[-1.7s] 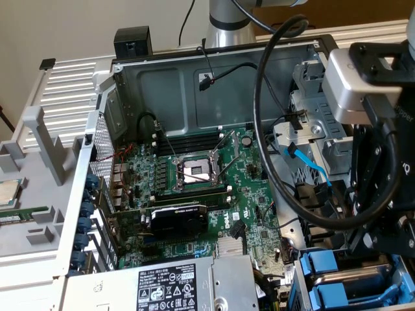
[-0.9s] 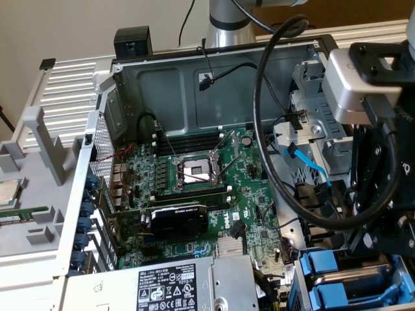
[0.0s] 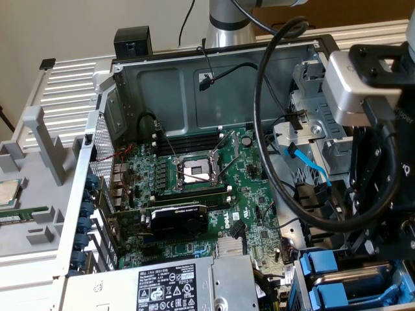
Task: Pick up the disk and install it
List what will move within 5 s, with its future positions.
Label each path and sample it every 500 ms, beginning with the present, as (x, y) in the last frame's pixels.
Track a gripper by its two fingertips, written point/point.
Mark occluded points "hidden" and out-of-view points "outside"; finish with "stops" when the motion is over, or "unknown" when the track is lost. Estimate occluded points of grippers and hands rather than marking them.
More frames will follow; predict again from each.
black robot gripper: (338, 220)/(351, 256) (340, 218)/(354, 253) (343, 214)/(357, 249) (347, 210)/(360, 245) (352, 208)/(364, 240) (359, 211)/(368, 234) (363, 213)/(371, 230) (363, 213)/(371, 230) (360, 209)/(373, 234) (357, 206)/(376, 240) (356, 206)/(377, 243)

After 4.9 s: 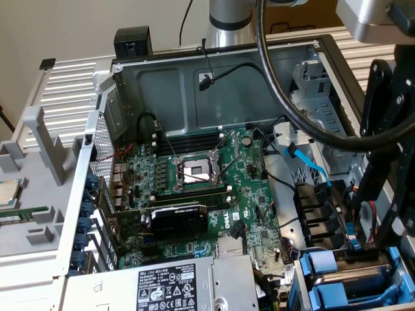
black robot gripper: (355, 205)/(378, 245) (360, 210)/(374, 235) (364, 215)/(370, 228) (366, 218)/(370, 226) (367, 219)/(372, 227) (369, 220)/(374, 228) (371, 222)/(377, 230) (372, 224)/(379, 232) (374, 226)/(381, 233) (376, 229)/(383, 235) (379, 230)/(386, 236)

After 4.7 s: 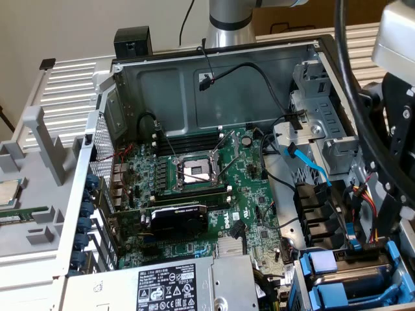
black robot gripper: (377, 229)/(385, 235) (380, 231)/(387, 236) (381, 232)/(389, 236) (384, 233)/(392, 237) (385, 233)/(393, 238) (386, 234)/(394, 238) (387, 234)/(395, 238) stops

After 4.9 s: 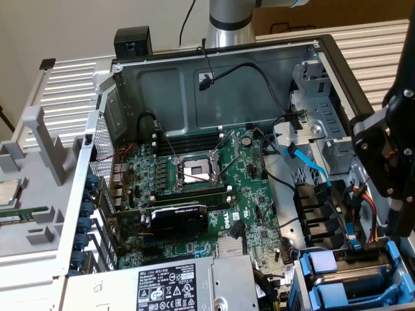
black robot gripper: (390, 236)/(398, 239) (389, 237)/(397, 240) (388, 238)/(396, 242) (386, 240)/(396, 243) (385, 242)/(394, 245) (384, 244)/(393, 247) (383, 245)/(393, 248) (383, 245)/(393, 248) (383, 246)/(392, 250) (383, 248)/(393, 251) (384, 250)/(393, 253)

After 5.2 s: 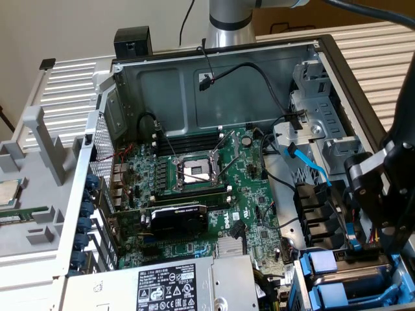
black robot gripper: (384, 251)/(394, 254) (384, 251)/(393, 255) (383, 252)/(393, 255) (382, 253)/(392, 257) (381, 254)/(390, 257) (379, 253)/(389, 256) (377, 251)/(387, 255) (377, 251)/(387, 255) (377, 251)/(386, 254) stops

